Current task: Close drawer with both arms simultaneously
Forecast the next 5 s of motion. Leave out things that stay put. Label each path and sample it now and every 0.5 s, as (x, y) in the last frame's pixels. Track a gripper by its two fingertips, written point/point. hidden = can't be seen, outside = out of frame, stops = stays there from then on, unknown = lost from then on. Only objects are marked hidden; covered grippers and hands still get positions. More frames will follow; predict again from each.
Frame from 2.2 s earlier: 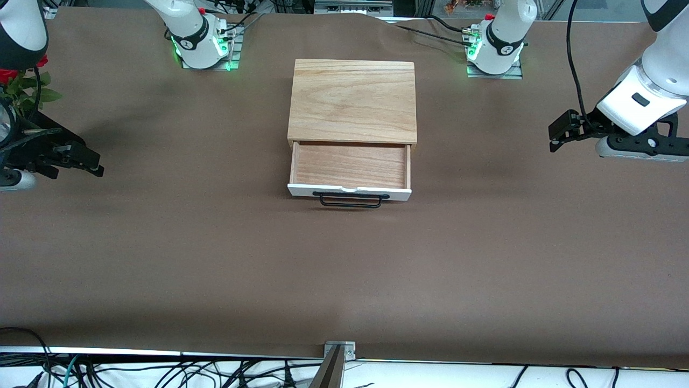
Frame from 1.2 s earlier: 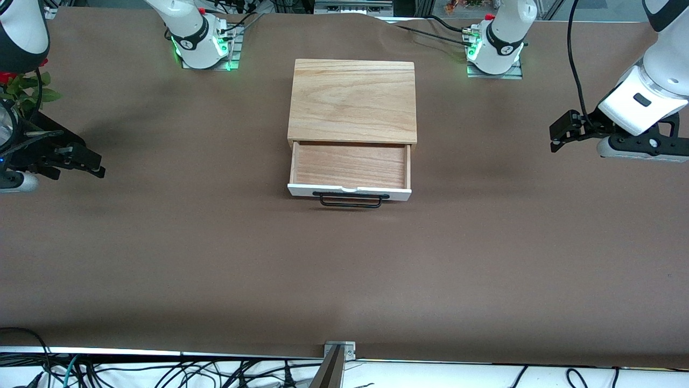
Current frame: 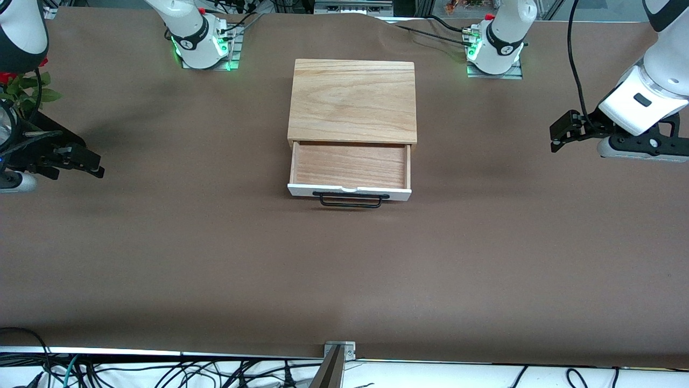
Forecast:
robot's left gripper: (553, 149)/(598, 152) (553, 149)/(598, 152) (553, 149)/(599, 152) (553, 149)/(599, 153) (559, 150)/(604, 153) (544, 152)/(588, 157) (469, 168)/(506, 177) (421, 200)/(455, 206) (390, 207)/(421, 213) (376, 201)/(406, 208) (374, 197)/(403, 204)
robot's right gripper: (60, 176)/(101, 175) (60, 176)/(101, 175) (60, 176)/(101, 175) (60, 176)/(101, 175) (64, 178)/(105, 177) (100, 195)/(139, 190) (171, 220)/(206, 212) (239, 232)/(270, 221) (268, 231)/(297, 223) (292, 222)/(319, 214) (305, 210)/(332, 203)

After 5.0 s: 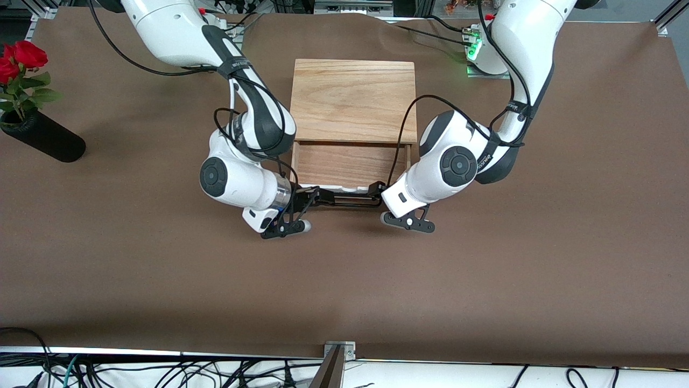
white-fronted wooden drawer: (350, 165) (350, 161) (351, 156) (351, 146) (351, 137) (352, 130) stops
robot's left gripper: (374, 197)/(403, 204) (373, 194)/(403, 202) (374, 188)/(403, 195) (375, 175)/(404, 182) (379, 161)/(408, 169) (381, 154)/(410, 162) (385, 153)/(414, 161) (389, 156)/(419, 164) (409, 165)/(442, 172) (484, 181)/(524, 184) (542, 163)/(587, 163)
robot's right gripper: (306, 209)/(333, 203) (308, 198)/(335, 192) (308, 191)/(335, 186) (309, 179)/(335, 173) (310, 165)/(336, 158) (311, 157)/(337, 149) (314, 153)/(340, 145) (307, 160)/(332, 149) (297, 185)/(323, 172) (240, 217)/(268, 203) (165, 227)/(195, 219)

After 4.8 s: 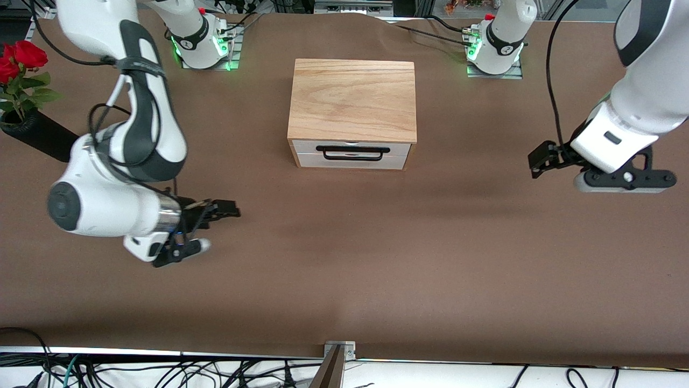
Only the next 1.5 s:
robot's left gripper: (533, 174)/(579, 174) (547, 154)/(591, 155) (546, 146)/(589, 147) (547, 138)/(591, 138)
robot's right gripper: (208, 224)/(237, 213) (105, 220)/(141, 213) (34, 204)/(78, 199) (42, 189)/(85, 183)

